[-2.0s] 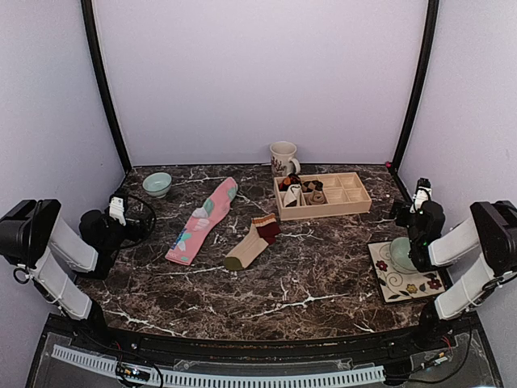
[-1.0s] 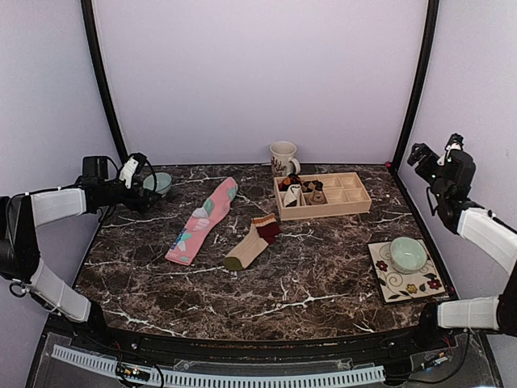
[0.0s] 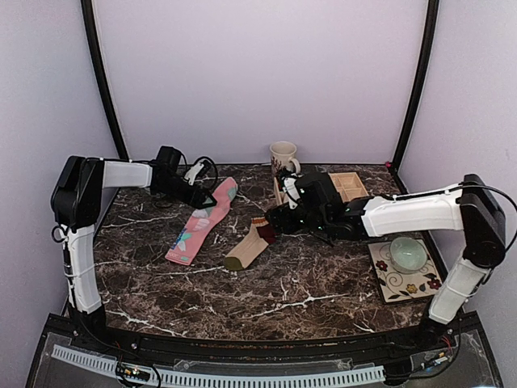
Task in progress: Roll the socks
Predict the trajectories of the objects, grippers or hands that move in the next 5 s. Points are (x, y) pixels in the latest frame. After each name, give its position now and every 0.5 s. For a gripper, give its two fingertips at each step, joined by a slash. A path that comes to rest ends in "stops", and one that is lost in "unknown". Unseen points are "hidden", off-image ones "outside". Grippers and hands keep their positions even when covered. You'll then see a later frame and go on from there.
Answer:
pink patterned sock: (203, 221) (203, 221) (217, 218) (204, 232) (202, 233) (202, 232) (202, 232) (203, 231) (206, 230) stops
robot's left gripper: (204, 198)/(215, 203) (216, 199)/(217, 199) (233, 180)/(234, 180) (202, 203)/(212, 201) (167, 182)/(186, 183) (150, 199)/(165, 205) (147, 214)/(155, 226) (151, 226)/(154, 244) (175, 251)/(172, 273) (186, 261)/(184, 276) (189, 263)/(188, 268)
robot's right gripper: (266, 215)/(291, 204) (255, 222)/(279, 212) (258, 226)/(283, 216) (219, 243)/(240, 222) (196, 266)/(201, 243) (197, 279)/(199, 262) (199, 272)/(200, 263) (200, 268)/(200, 268) (209, 264)/(209, 264) stops

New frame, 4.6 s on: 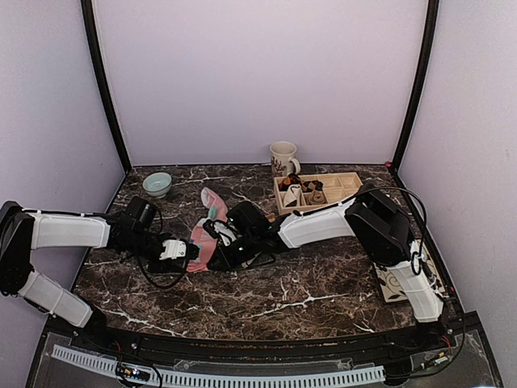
robot's left gripper: (188, 257)/(186, 271) (189, 265)/(189, 268) (190, 266)/(190, 267) (190, 264)/(190, 264) (188, 266)/(188, 267) (188, 263)/(188, 267) (174, 240)/(173, 264) (193, 251)/(188, 272) (192, 263)/(184, 280) (197, 263)/(188, 278) (200, 257)/(193, 269)
robot's right gripper: (210, 266)/(210, 266) (209, 265)/(211, 264) (221, 269)/(229, 255) (199, 274)/(200, 255) (202, 280)/(203, 263) (202, 270)/(202, 270) (204, 249)/(204, 249) (208, 252)/(208, 252) (208, 255)/(208, 255) (209, 258)/(209, 258) (209, 260)/(210, 260)

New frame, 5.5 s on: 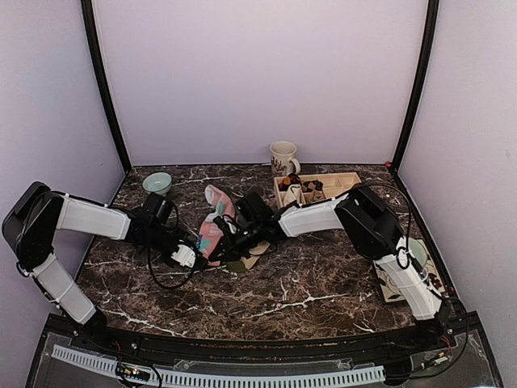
pink patterned sock: (215, 226) (216, 226) (213, 228) (210, 230) (205, 238) (204, 239) (205, 239) (205, 239) (206, 237) (209, 235) (211, 233)
robot's left gripper: (202, 253)/(198, 260) (201, 258)/(200, 261) (206, 259)/(205, 261) (198, 276)/(198, 277) (191, 283)/(191, 284) (191, 283)/(190, 284) (192, 277)/(186, 284) (168, 253)/(161, 273) (184, 265)/(173, 288) (194, 266)/(187, 280) (195, 266)/(193, 269)
robot's right gripper: (211, 261)/(211, 261) (212, 255)/(220, 258) (230, 264)/(237, 250) (217, 287)/(216, 268) (205, 297)/(201, 281) (200, 294)/(198, 283) (198, 289)/(198, 287) (199, 284)/(199, 284) (201, 276)/(201, 276) (202, 269)/(202, 269) (203, 264)/(203, 264)

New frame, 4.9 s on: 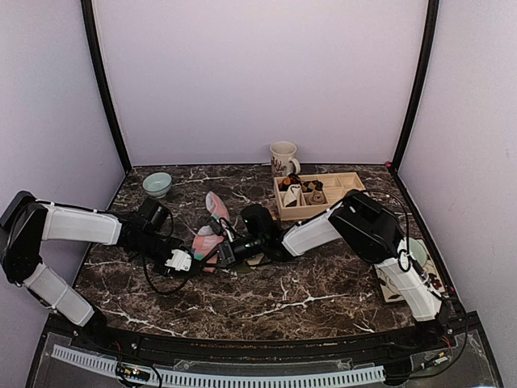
robot's left gripper: (196, 264)/(191, 274) (197, 266)/(196, 268) (201, 263)/(201, 264) (196, 277)/(196, 278) (195, 281)/(194, 281) (195, 281)/(194, 282) (185, 247)/(181, 262) (189, 274)/(180, 292) (197, 262)/(193, 276) (196, 268)/(194, 274) (200, 266)/(200, 267)
robot's right gripper: (203, 264)/(203, 264) (209, 264)/(212, 263) (233, 259)/(236, 249) (216, 285)/(216, 269) (203, 288)/(203, 277) (205, 285)/(205, 280) (206, 283)/(206, 282) (206, 272)/(206, 271) (207, 271)/(208, 270) (207, 271)/(208, 270) (223, 272)/(230, 263)

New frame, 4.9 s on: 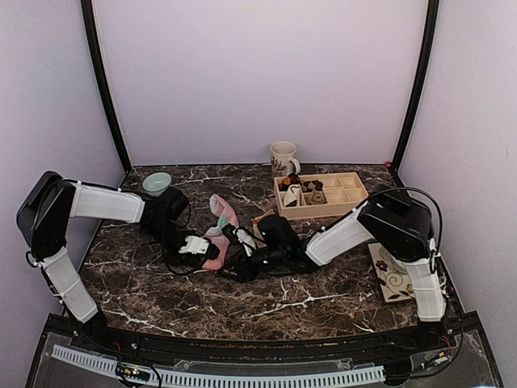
pink patterned sock: (220, 232) (217, 238) (213, 242) (213, 242) (209, 242) (213, 238) (216, 236) (216, 233) (215, 237) (216, 237) (210, 241)
robot's left gripper: (200, 265)/(200, 267) (202, 277)/(201, 278) (198, 281)/(197, 282) (200, 276)/(194, 284) (178, 255)/(173, 275) (192, 260)/(186, 280) (198, 261)/(192, 275) (199, 263)/(199, 264) (202, 268)/(202, 269) (202, 266)/(202, 267) (196, 274)/(196, 274)
robot's right gripper: (219, 272)/(226, 264) (220, 281)/(223, 263) (209, 292)/(208, 276) (206, 281)/(206, 281) (200, 277)/(200, 277) (206, 264)/(206, 264) (206, 265)/(206, 265) (209, 265)/(215, 260) (229, 257)/(239, 234) (218, 291)/(221, 253) (206, 291)/(206, 264)

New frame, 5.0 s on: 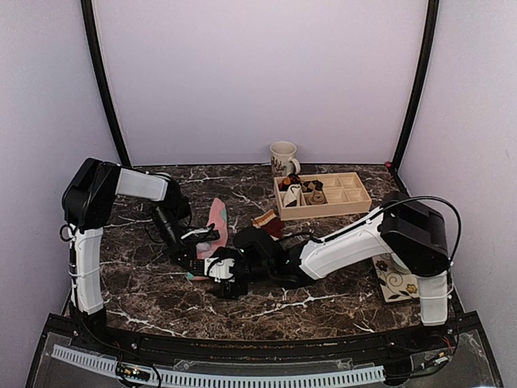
pink patterned sock: (210, 241) (210, 241) (210, 241) (209, 241) (216, 242) (218, 242) (219, 239) (216, 243) (210, 250) stops
robot's left gripper: (197, 274)/(196, 274) (196, 274)/(196, 275) (195, 275)/(195, 275) (188, 249)/(185, 258) (188, 265)/(182, 280) (203, 264)/(198, 275) (205, 271)/(204, 273) (202, 278)/(202, 279) (194, 286)/(193, 288) (191, 290)/(190, 291) (191, 290)/(190, 291)
robot's right gripper: (207, 292)/(207, 263) (202, 293)/(202, 271) (199, 283)/(200, 275) (199, 278)/(200, 276) (206, 272)/(207, 271) (206, 272)/(207, 271) (206, 272)/(212, 266) (231, 265)/(248, 250) (240, 201)/(257, 200) (213, 213)/(231, 210) (217, 223)/(221, 223)

